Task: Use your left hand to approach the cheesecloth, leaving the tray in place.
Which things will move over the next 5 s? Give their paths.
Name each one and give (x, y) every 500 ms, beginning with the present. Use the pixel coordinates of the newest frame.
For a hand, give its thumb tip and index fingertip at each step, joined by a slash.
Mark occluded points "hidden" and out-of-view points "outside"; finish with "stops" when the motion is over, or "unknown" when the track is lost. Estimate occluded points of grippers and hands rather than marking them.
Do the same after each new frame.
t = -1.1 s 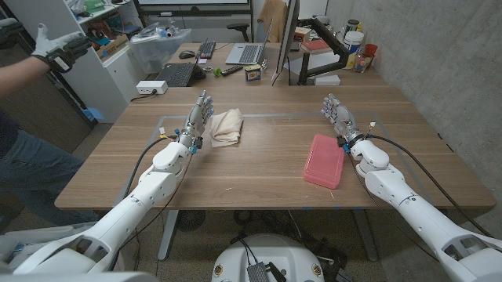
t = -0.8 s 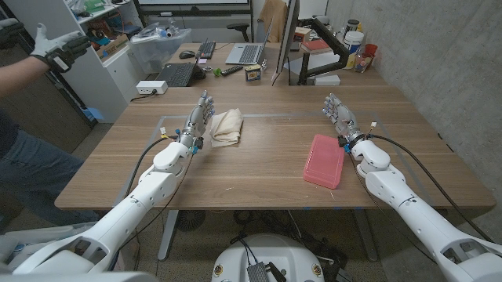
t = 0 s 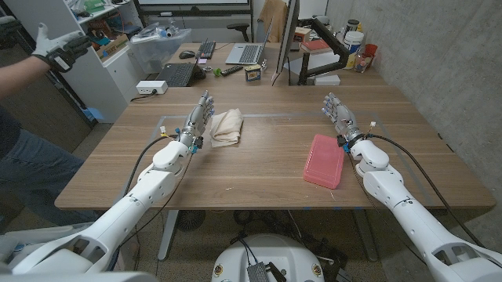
left robot hand: (202, 99)/(207, 91) (197, 98)/(204, 90) (195, 98)/(202, 90) (195, 97)/(203, 89) (198, 95)/(206, 87) (203, 92)/(209, 85) (208, 89)/(211, 83) (212, 88)/(213, 82) (217, 87)/(215, 82) (222, 86)/(218, 82) (228, 88)/(223, 83)
right robot hand: (333, 101)/(330, 93) (333, 101)/(330, 93) (333, 101)/(329, 93) (334, 100)/(331, 92) (336, 99)/(333, 90) (338, 98)/(335, 89) (339, 97)/(336, 89) (339, 96)/(336, 88) (339, 95)/(336, 87) stops
gloved human hand on the left: (14, 18)/(20, 23) (13, 17)/(18, 22) (14, 16)/(20, 21) (16, 14)/(20, 19) (14, 10)/(19, 15) (13, 8)/(18, 12) (13, 7)/(17, 10) (16, 7)/(21, 11) (21, 8)/(25, 11) (25, 9)/(30, 12) (28, 11)/(32, 14)

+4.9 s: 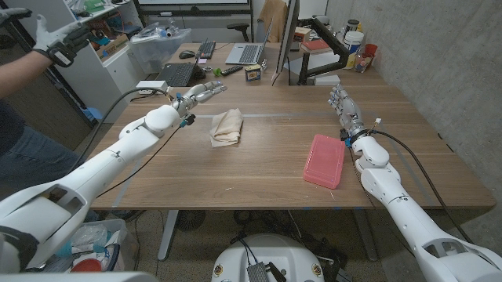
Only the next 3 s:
left robot hand: (227, 88)/(222, 83) (231, 90)/(226, 85) (235, 95)/(230, 89) (238, 99)/(232, 92) (238, 103)/(233, 94) (239, 108)/(233, 96) (239, 110)/(234, 98)
gloved human hand on the left: (27, 11)/(32, 13) (28, 13)/(32, 15) (32, 17)/(16, 24) (34, 20)/(16, 29) (35, 21)/(19, 34) (36, 25)/(21, 38) (37, 27)/(23, 40)

